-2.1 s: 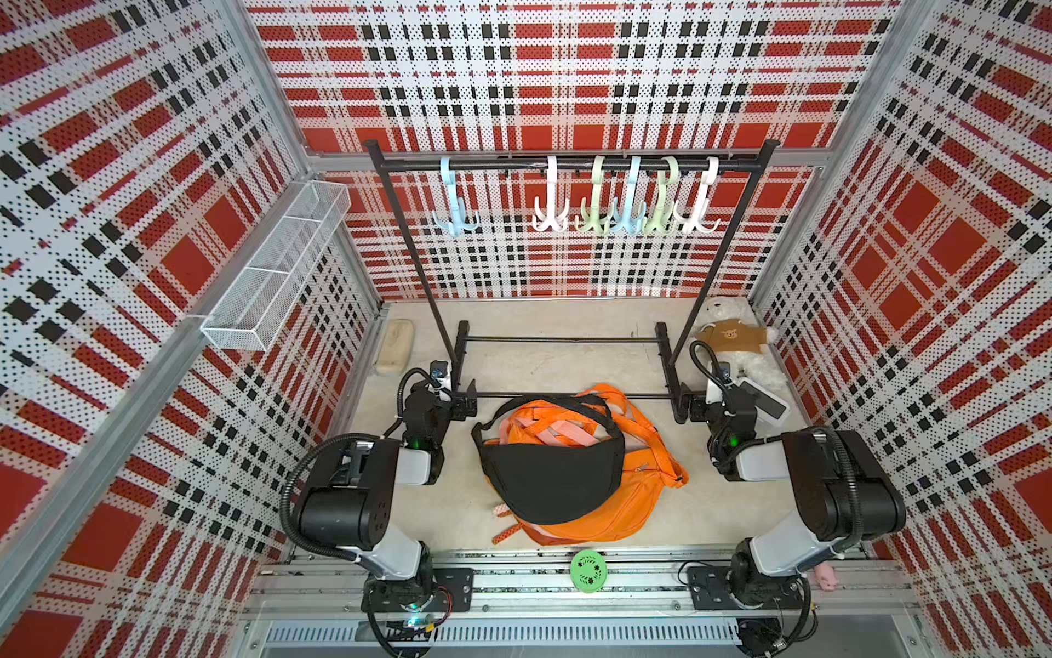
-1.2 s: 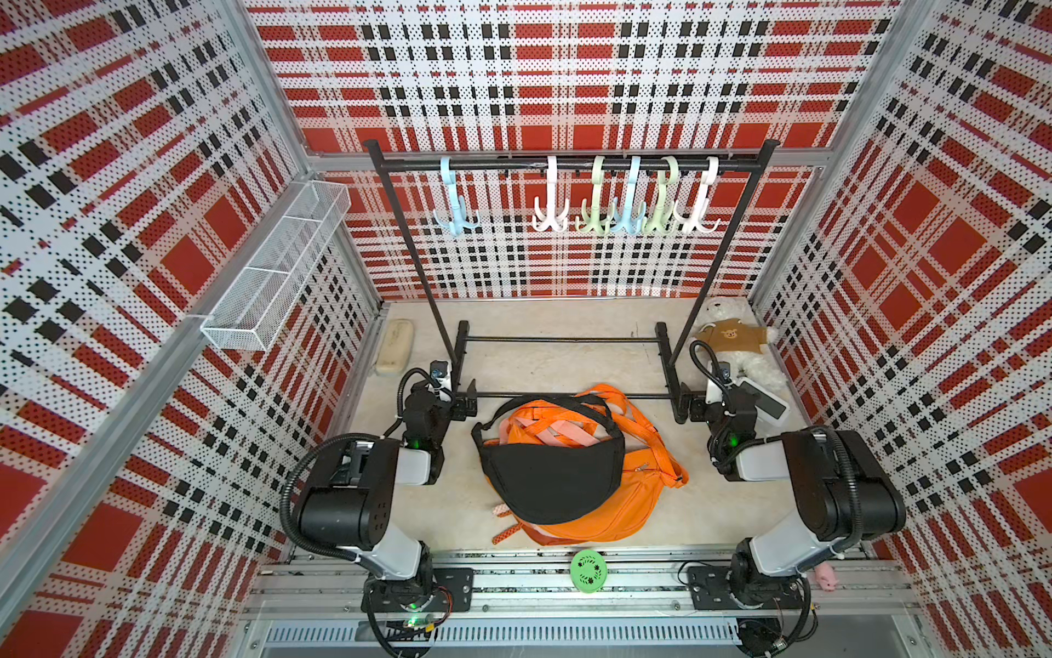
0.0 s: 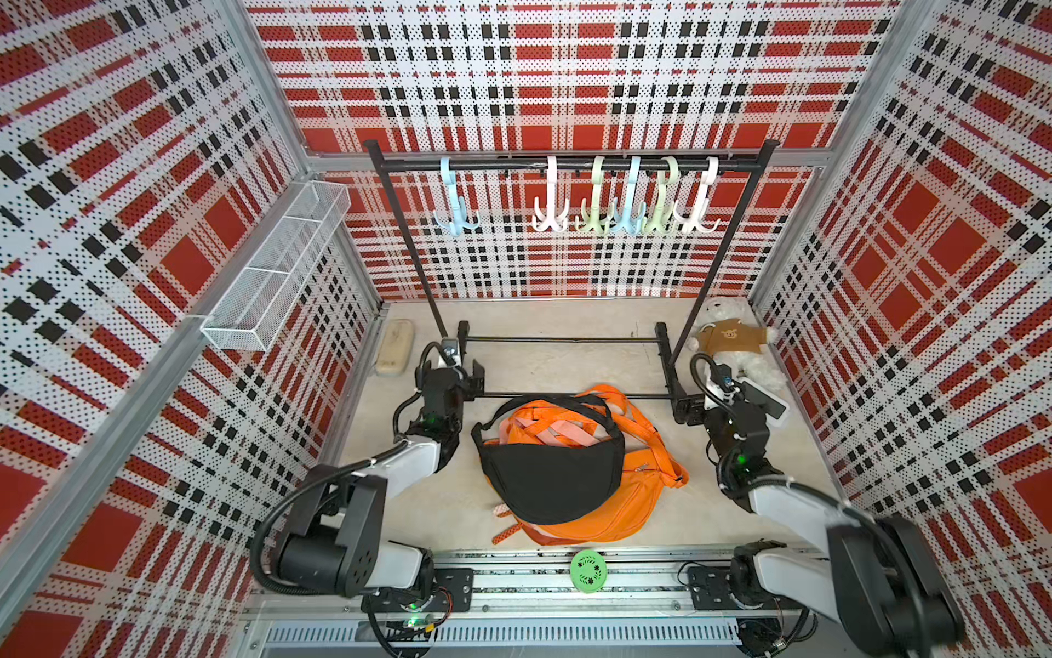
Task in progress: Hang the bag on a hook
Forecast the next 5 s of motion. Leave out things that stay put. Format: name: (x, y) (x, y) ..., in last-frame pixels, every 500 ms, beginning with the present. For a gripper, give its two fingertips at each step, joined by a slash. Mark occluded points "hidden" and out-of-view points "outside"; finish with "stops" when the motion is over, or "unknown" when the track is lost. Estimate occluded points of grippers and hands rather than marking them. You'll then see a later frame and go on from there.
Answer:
black sling bag: (552, 470) (552, 470) (552, 470) (552, 466) (554, 455) (574, 423) (589, 385) (577, 396) stops
robot's left gripper: (430, 361)/(473, 361) (463, 366)/(511, 365) (448, 431)/(488, 420) (445, 449)/(483, 437) (445, 444)/(481, 431) (450, 407)/(484, 396) (548, 396)/(588, 403) (572, 376)/(608, 377) (548, 376)/(588, 373) (557, 380)/(599, 374) (573, 376)/(590, 373)
robot's right gripper: (677, 380)/(719, 375) (656, 406)/(692, 405) (565, 498)/(594, 453) (557, 522)/(576, 478) (549, 499)/(550, 498) (600, 419)/(601, 418) (612, 398)/(613, 398) (586, 413)/(587, 413) (600, 399)/(601, 398) (591, 396)/(592, 396) (575, 404)/(576, 404)

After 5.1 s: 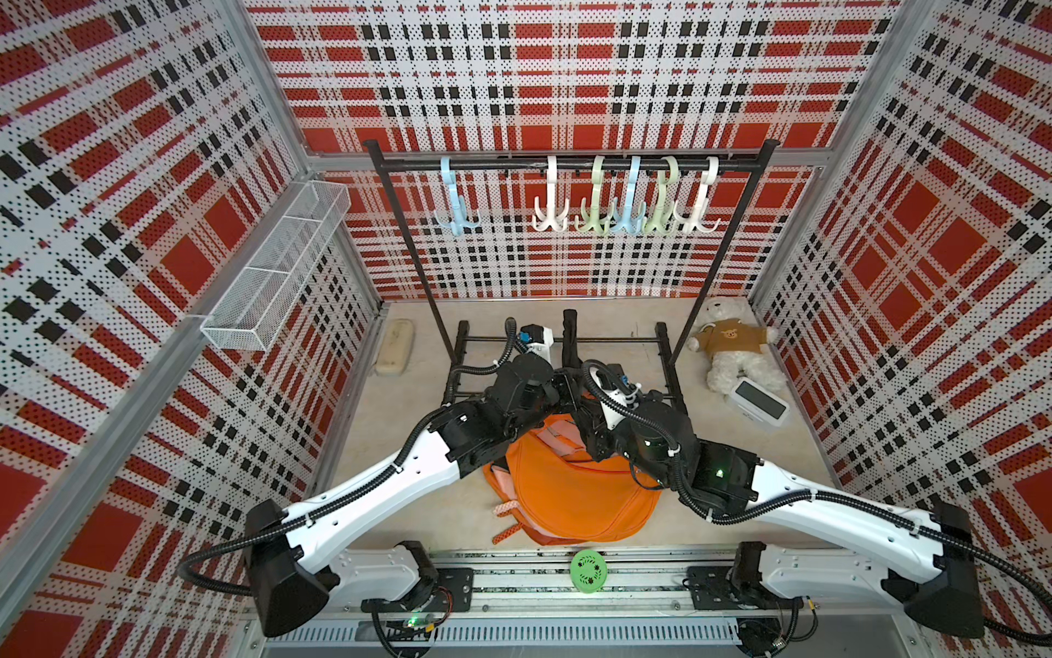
black sling bag: (579, 392) (565, 381) (565, 383) (565, 385) (563, 382) (596, 368) (650, 346) (667, 320) (669, 316) (670, 328) (671, 340)
robot's left gripper: (573, 375)/(583, 374) (549, 364)/(552, 365) (543, 378)/(545, 381) (544, 381)/(546, 383) (540, 381)/(541, 383) (566, 383)/(569, 386) (630, 352)/(632, 355) (644, 326)/(647, 329) (652, 310)/(655, 313) (641, 309)/(644, 311) (652, 345)/(654, 347)
robot's right gripper: (575, 403)/(576, 402) (638, 379)/(675, 363) (622, 387)/(642, 376) (604, 384)/(627, 366) (604, 363)/(604, 363) (659, 333)/(660, 333) (727, 291)/(728, 291) (730, 246)/(731, 246) (721, 225)/(722, 225) (706, 232)/(707, 232) (719, 254)/(721, 254)

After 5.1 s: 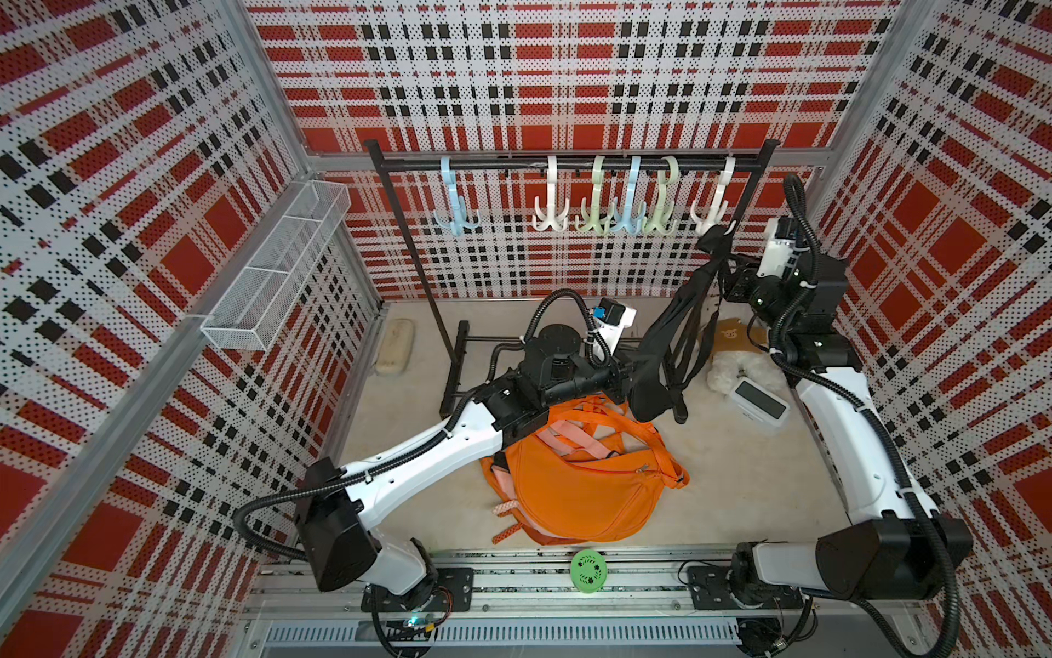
black sling bag: (671, 342) (673, 332) (675, 309) stops
orange sling bag: (587, 475) (587, 475) (587, 475) (587, 475) (586, 474) (584, 469) (588, 459) (591, 449) (591, 433) (589, 415) (579, 438)
dark orange sling bag: (567, 467) (567, 467) (567, 467) (567, 467) (567, 467) (567, 466) (567, 459) (567, 452) (571, 439) (577, 424) (564, 454)
robot's left gripper: (652, 355)/(657, 359) (651, 373)/(674, 388) (586, 385)/(613, 393) (480, 390)/(499, 380) (455, 411)/(476, 399) (452, 416)/(474, 405) (448, 413)/(470, 403) (447, 414)/(469, 404) (474, 408)/(497, 404) (572, 411)/(604, 419) (504, 398)/(536, 395)
robot's right gripper: (724, 256)/(736, 257) (719, 293)/(746, 296) (656, 367)/(698, 358) (591, 456)/(619, 419) (556, 530)/(574, 482) (564, 539)/(584, 494) (563, 549)/(583, 503) (577, 508)/(580, 503) (606, 458)/(610, 454) (608, 440)/(612, 437) (577, 480)/(580, 475)

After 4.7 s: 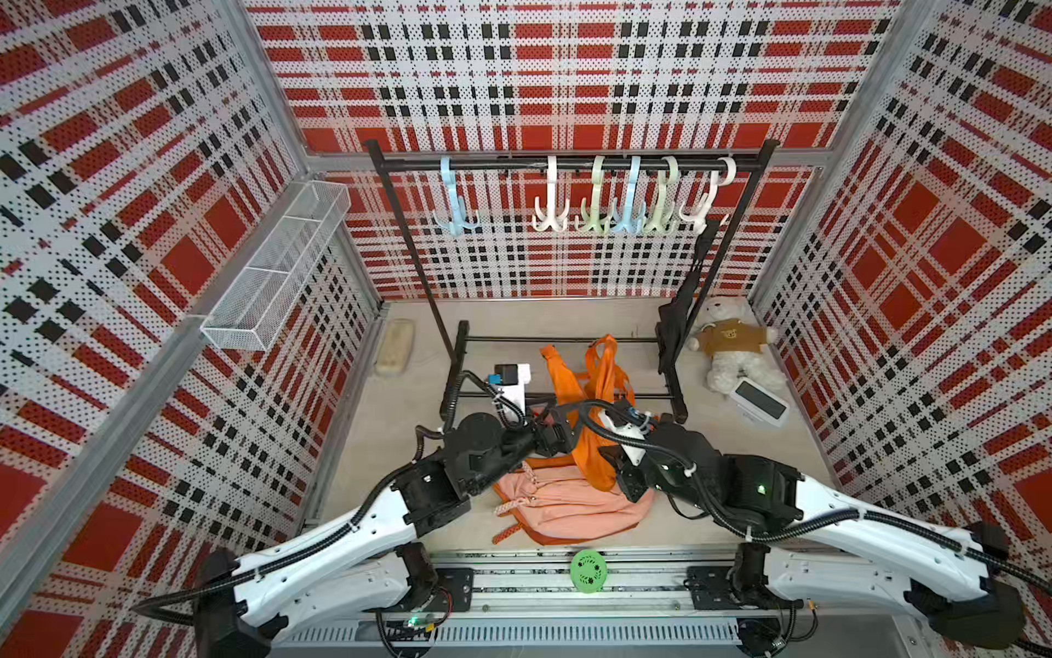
orange sling bag: (588, 408) (576, 442) (572, 449) (571, 440) (577, 422) (587, 412) (589, 399) (579, 382) (565, 388) stops
dark orange sling bag: (579, 418) (563, 458) (563, 466) stops
robot's left gripper: (554, 398)/(587, 403) (498, 402)/(533, 398) (490, 405)/(524, 401) (511, 408)/(547, 408) (564, 399)/(599, 404) (588, 404)/(604, 405) (558, 374)/(561, 375) (546, 379)/(548, 383) (536, 389)/(537, 393) (524, 394)/(526, 398) (524, 394)/(525, 399)
robot's right gripper: (599, 450)/(603, 446) (574, 489)/(579, 480) (572, 492)/(575, 487) (591, 458)/(592, 456) (590, 447)/(591, 445) (588, 442)/(592, 437) (615, 426)/(650, 395) (640, 390)/(674, 374) (620, 380)/(647, 365) (617, 354)/(645, 340) (571, 353)/(597, 336)

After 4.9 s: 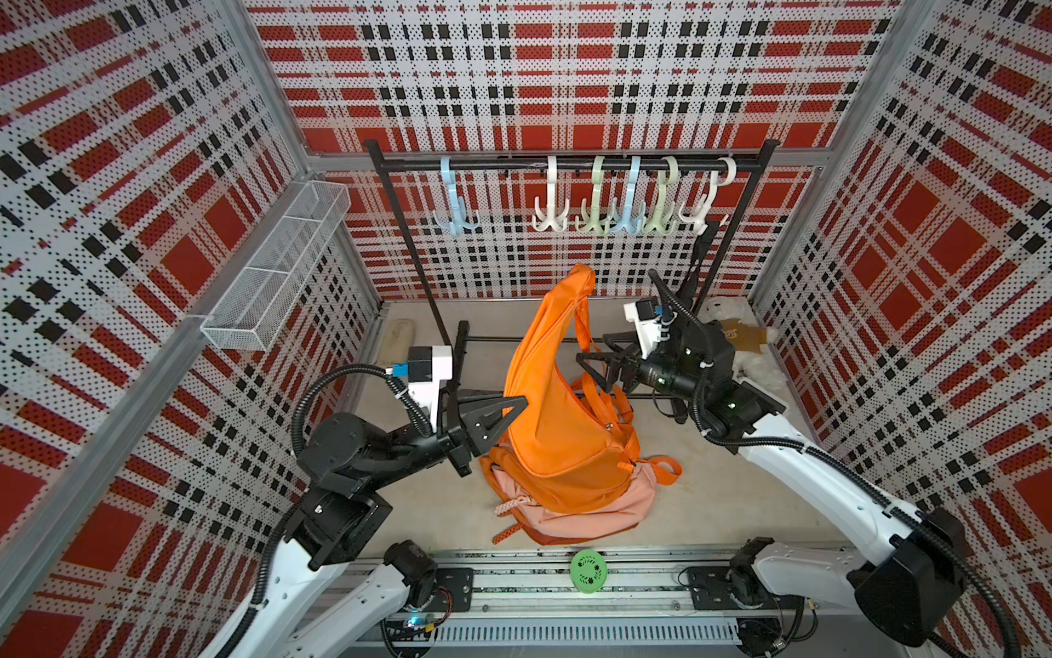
black sling bag: (679, 313) (679, 313) (679, 313) (679, 313) (679, 313) (681, 313) (673, 316) (666, 319) (667, 321) (663, 319) (654, 313)
orange sling bag: (561, 390) (559, 393) (577, 387) (626, 355) (632, 340) (633, 341) (633, 341) (633, 341) (630, 351) (630, 357) (630, 362)
robot's left gripper: (525, 394)/(526, 398) (518, 398)/(519, 402) (522, 396)/(524, 400) (595, 377)/(598, 381) (609, 352)/(613, 356) (614, 355)/(618, 358) (615, 356)/(618, 359) (615, 356)/(619, 360) (614, 366)/(617, 369) (616, 369)/(620, 372) (605, 379)/(626, 394)
robot's right gripper: (579, 355)/(603, 338) (583, 342)/(595, 337) (625, 326)/(625, 326) (676, 270)/(676, 270) (668, 253)/(669, 253) (656, 259)/(656, 258) (657, 257)/(658, 257) (656, 248)/(656, 248) (650, 255)/(651, 255) (647, 262)/(648, 262) (648, 272)/(661, 271)

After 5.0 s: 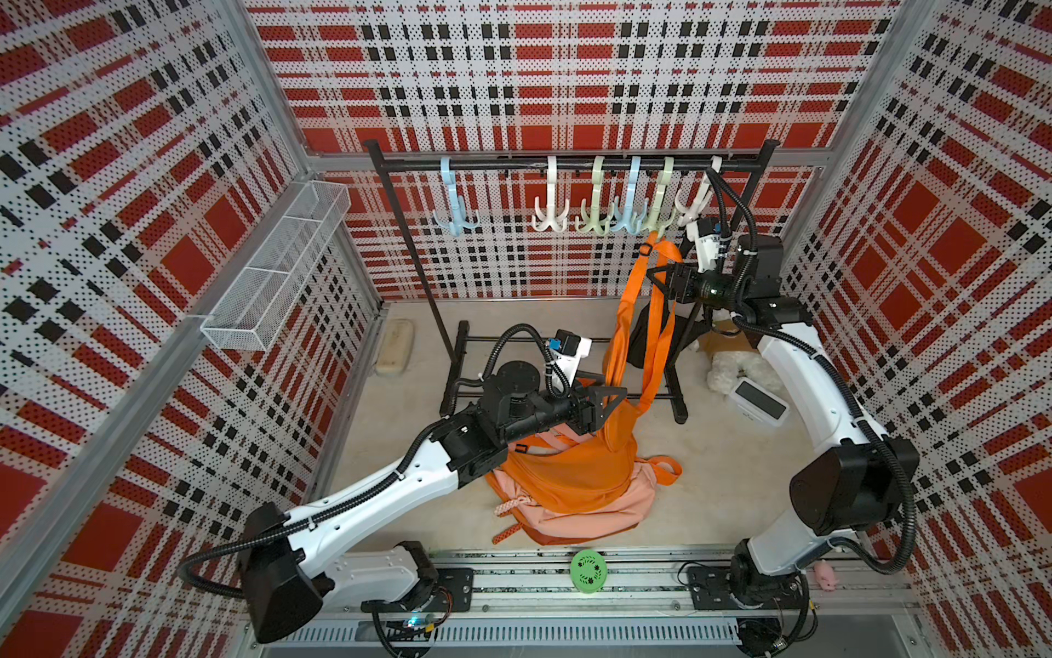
black sling bag: (654, 313) (669, 268) (676, 288) (677, 301) stops
orange sling bag: (630, 362) (634, 299) (608, 329) (627, 317) (633, 318) (622, 330) (628, 314) (625, 313) (624, 314) (627, 314) (628, 322)
dark orange sling bag: (567, 467) (567, 467) (567, 467) (564, 465) (562, 463) (564, 451) (578, 400) (573, 378) (576, 376) (585, 390) (559, 372)
robot's left gripper: (605, 379)/(626, 394) (591, 379)/(621, 398) (530, 377)/(562, 384) (440, 401)/(465, 387) (433, 409)/(456, 394) (429, 404)/(453, 391) (491, 414)/(516, 411) (555, 396)/(589, 402) (569, 374)/(601, 376) (583, 372)/(589, 372) (538, 362)/(541, 363)
robot's right gripper: (648, 272)/(661, 271) (673, 268)/(698, 268) (641, 330)/(681, 319) (579, 476)/(603, 436) (568, 513)/(587, 471) (575, 490)/(576, 489) (597, 414)/(598, 413) (585, 396)/(586, 395) (578, 402)/(579, 401) (574, 405)/(590, 391) (646, 367)/(687, 347)

